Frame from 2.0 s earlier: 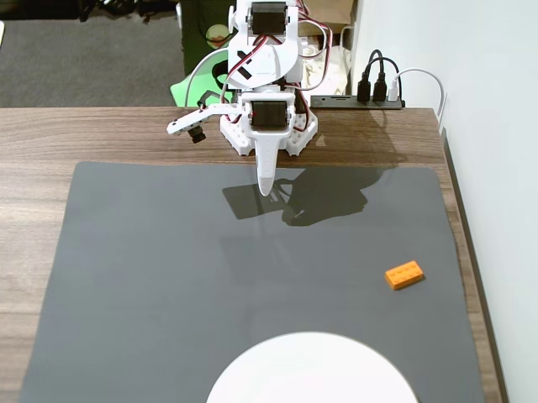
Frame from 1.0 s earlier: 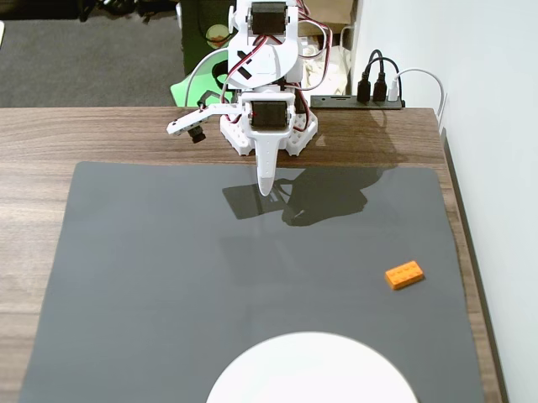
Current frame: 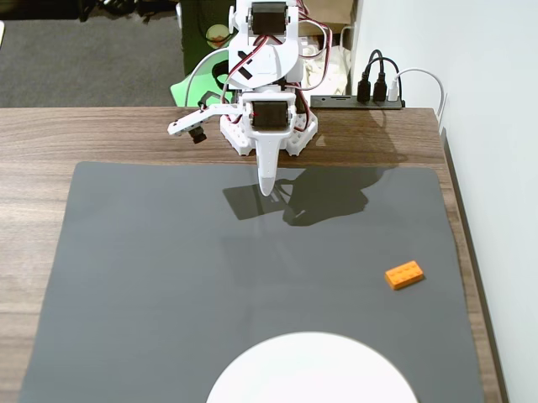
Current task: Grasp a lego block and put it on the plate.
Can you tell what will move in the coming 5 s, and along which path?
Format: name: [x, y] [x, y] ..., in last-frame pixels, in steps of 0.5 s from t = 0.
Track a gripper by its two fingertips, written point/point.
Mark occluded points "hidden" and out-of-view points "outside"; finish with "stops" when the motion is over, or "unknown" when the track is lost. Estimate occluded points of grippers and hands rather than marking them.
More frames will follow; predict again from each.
gripper: [266, 194]/[266, 194] [278, 202]/[278, 202] [297, 210]/[297, 211] [333, 200]/[333, 200] [366, 198]/[366, 198] [364, 207]/[366, 208] [367, 222]/[380, 239] [384, 225]/[398, 244] [384, 236]/[410, 276] [387, 241]/[422, 301] [393, 261]/[430, 322]

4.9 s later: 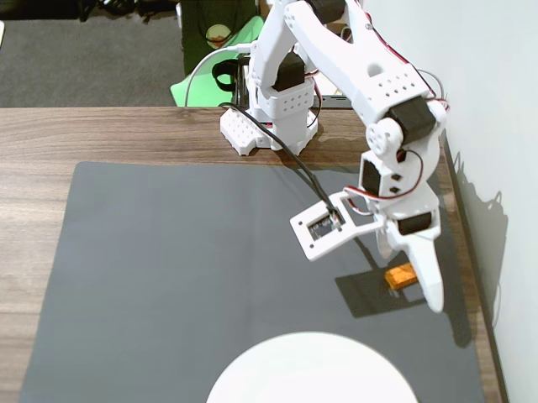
orange lego block: [404, 275] [404, 275] [404, 275] [404, 275] [404, 275] [404, 275] [402, 272] [397, 267] stops
gripper: [391, 257]/[427, 319] [398, 265]/[437, 326] [403, 269]/[443, 329] [402, 271]/[434, 320] [401, 274]/[418, 300] [401, 273]/[409, 285] [400, 273]/[406, 282] [396, 265]/[404, 274] [387, 262]/[396, 268] [391, 269]/[411, 284] [391, 268]/[408, 282]

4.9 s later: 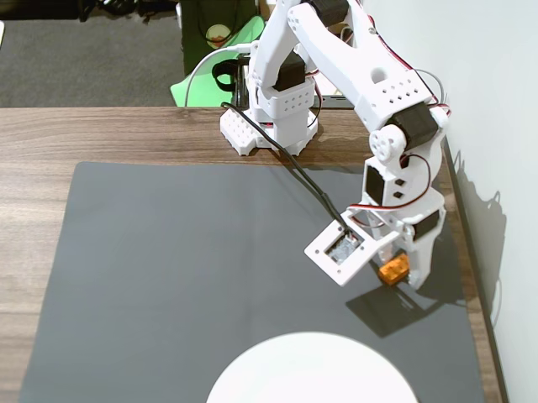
orange lego block: [396, 269] [394, 267] hidden hidden [334, 307] [313, 330] [309, 351] [338, 388] [350, 401] stops
gripper: [391, 267]/[411, 284] [392, 270]/[399, 276] [384, 271]/[392, 276] [350, 278]/[361, 279] [353, 296]/[365, 295] [309, 335]/[321, 336] [304, 355]/[316, 356] [306, 355]/[328, 357] [312, 304]/[330, 307] [310, 245]/[310, 245] [305, 211]/[305, 211]

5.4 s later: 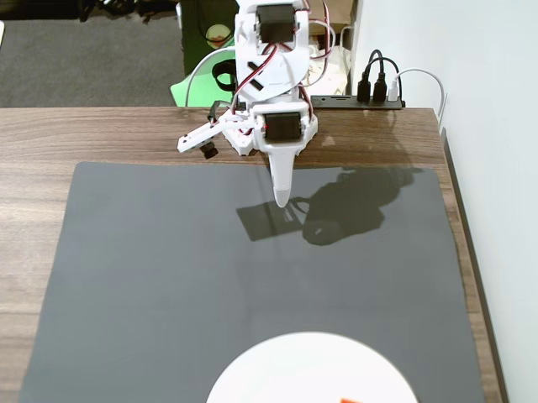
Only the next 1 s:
gripper: [282, 206]/[282, 206] [269, 199]/[269, 199] [266, 194]/[266, 194]

